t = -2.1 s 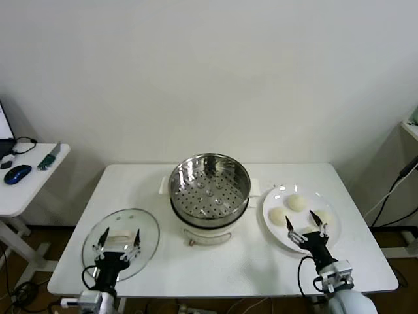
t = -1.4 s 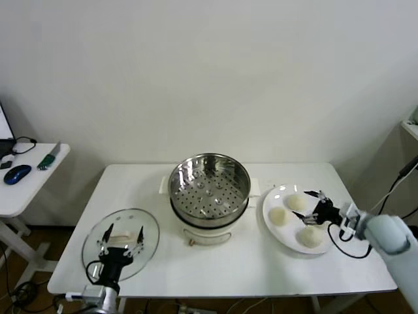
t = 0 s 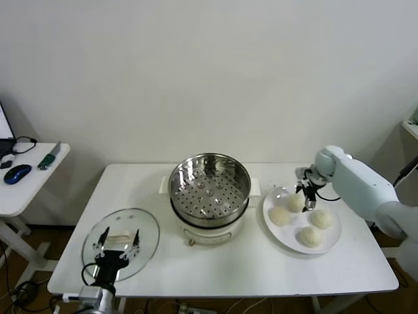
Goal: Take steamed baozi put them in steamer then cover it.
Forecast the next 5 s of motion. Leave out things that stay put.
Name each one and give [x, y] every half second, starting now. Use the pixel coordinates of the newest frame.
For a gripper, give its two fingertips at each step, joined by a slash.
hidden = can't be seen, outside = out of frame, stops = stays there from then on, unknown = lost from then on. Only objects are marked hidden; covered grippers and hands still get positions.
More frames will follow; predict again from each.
white baozi: [296, 202] [296, 202] [293, 195] [284, 171] [246, 151] [214, 160] [209, 173] stops
robot's left gripper: [108, 226]/[137, 228] [109, 228]/[138, 230] [108, 229]/[136, 231] [107, 232]/[137, 235] [107, 238]/[136, 240] [101, 240]/[131, 243] [99, 239]/[129, 241] [98, 241]/[128, 242] [100, 237]/[130, 239] [102, 238]/[133, 240] [101, 240]/[132, 243]
robot's right gripper: [298, 194]/[304, 213] [296, 192]/[301, 211] [296, 192]/[302, 207] [278, 160]/[289, 175] [233, 145]/[252, 152] [203, 161]/[223, 163] [203, 175]/[222, 176] [202, 172]/[224, 175] [215, 149]/[235, 161] [270, 162]/[279, 183] [290, 193]/[296, 214]

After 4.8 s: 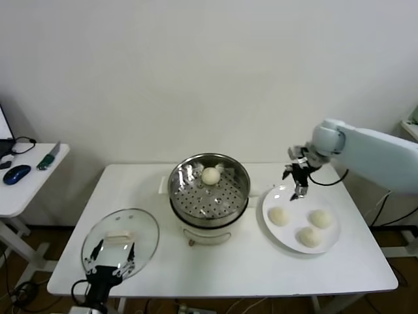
white baozi: [280, 216] [280, 216] [280, 216] [277, 202] [274, 178] [262, 160] [218, 163] [204, 173] [197, 184] [191, 194] [191, 194]
robot's left gripper: [102, 239]/[132, 242] [101, 242]/[132, 244] [100, 243]/[131, 246] [101, 243]/[131, 246] [105, 244]/[135, 247] [111, 243]/[141, 247] [109, 246]/[140, 251] stops
robot's right gripper: [287, 183]/[294, 204] [287, 202]/[292, 222] [281, 206]/[286, 226] [280, 209]/[284, 226] [283, 191]/[286, 207] [263, 147]/[266, 164] [217, 153]/[220, 170] [198, 177]/[201, 194] [194, 184]/[197, 202] [201, 175]/[206, 195] [249, 163]/[256, 184]

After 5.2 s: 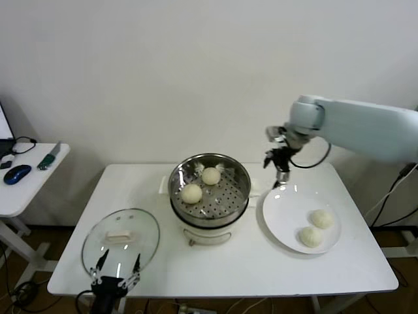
white baozi: [311, 236] [311, 236] [311, 236] [310, 236] [306, 227] [287, 200] [248, 172] [221, 187] [213, 201] [211, 207] [211, 207]
robot's left gripper: [108, 248]/[138, 252] [104, 253]/[135, 256] [104, 254]/[135, 258] [104, 256]/[134, 259] [104, 256]/[134, 259] [109, 256]/[139, 260] [108, 257]/[138, 261] [104, 260]/[134, 263] [103, 261]/[133, 264] [102, 260]/[133, 263] [106, 256]/[136, 260]
robot's right gripper: [269, 169]/[277, 191] [304, 205]/[314, 227] [308, 222]/[318, 244] [308, 227]/[318, 246] [307, 226]/[315, 242] [288, 186]/[303, 199] [241, 158]/[261, 166] [210, 186]/[231, 188] [205, 206]/[225, 207] [202, 201]/[228, 202] [228, 163]/[248, 178]

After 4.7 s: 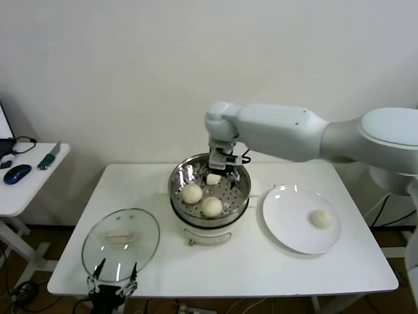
white baozi: [321, 218] [321, 218] [321, 218] [321, 218] [321, 218] [318, 216] [296, 187] [256, 162] [228, 164] [227, 182] [228, 189]
robot's left gripper: [104, 258]/[135, 261] [106, 255]/[137, 258] [108, 254]/[139, 258] [106, 257]/[136, 260] [106, 257]/[136, 260] [107, 258]/[137, 261] [113, 258]/[143, 262] [118, 255]/[147, 260] stops
robot's right gripper: [208, 184]/[233, 189] [258, 157]/[272, 177] [307, 186]/[316, 207] [322, 203]/[329, 224] [322, 209]/[330, 229] [321, 210]/[327, 227] [301, 183]/[305, 199] [257, 148]/[260, 165] [232, 156]/[235, 173] [229, 178]/[233, 195] [231, 180]/[236, 200]

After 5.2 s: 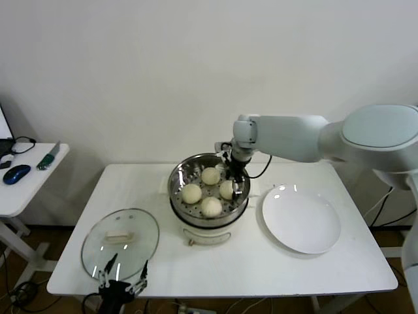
round glass lid: [121, 245] [121, 245] [121, 245] [121, 245] [121, 245] [121, 245] [121, 245] [120, 245] [118, 244] [114, 242] [101, 231]
robot's left gripper: [117, 253]/[146, 258] [113, 251]/[142, 257] [110, 240]/[141, 246] [101, 226]/[132, 234] [97, 225]/[116, 242] [112, 226]/[118, 243] [118, 222]/[121, 239] [116, 213]/[119, 229] [117, 214]/[119, 224] [115, 217]/[116, 219] [101, 209]/[101, 210]
robot's right gripper: [230, 179]/[236, 198] [225, 163]/[229, 183] [227, 144]/[224, 166] [249, 141]/[234, 159] [288, 157]/[268, 167] [319, 185]/[296, 189] [322, 202]/[299, 205] [321, 208]/[298, 212] [318, 212]/[296, 216] [318, 213]/[295, 217] [318, 209]/[296, 214]

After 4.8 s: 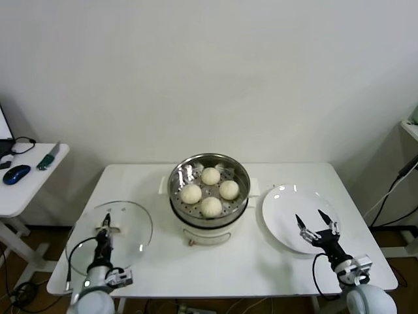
round glass lid: [109, 239] [90, 219] [122, 184] [171, 177] [204, 179] [210, 186] stops
robot's left gripper: [110, 213]/[110, 215] [88, 192]/[89, 194] [116, 157]/[117, 159] [168, 150]/[168, 152] [201, 152]/[201, 154] [210, 159]/[210, 160] [208, 159]/[208, 160] [209, 161]/[209, 162] [208, 156]/[209, 169] [193, 156]/[197, 176] [141, 165]/[159, 182]
robot's right gripper: [319, 211]/[296, 215] [318, 204]/[295, 210] [315, 200]/[292, 207] [322, 204]/[299, 209] [327, 208]/[304, 214] [328, 210]/[304, 215] [327, 211]/[303, 216] [326, 211]/[303, 216] [325, 211]/[302, 216] [322, 208]/[299, 213] [322, 207]/[299, 213]

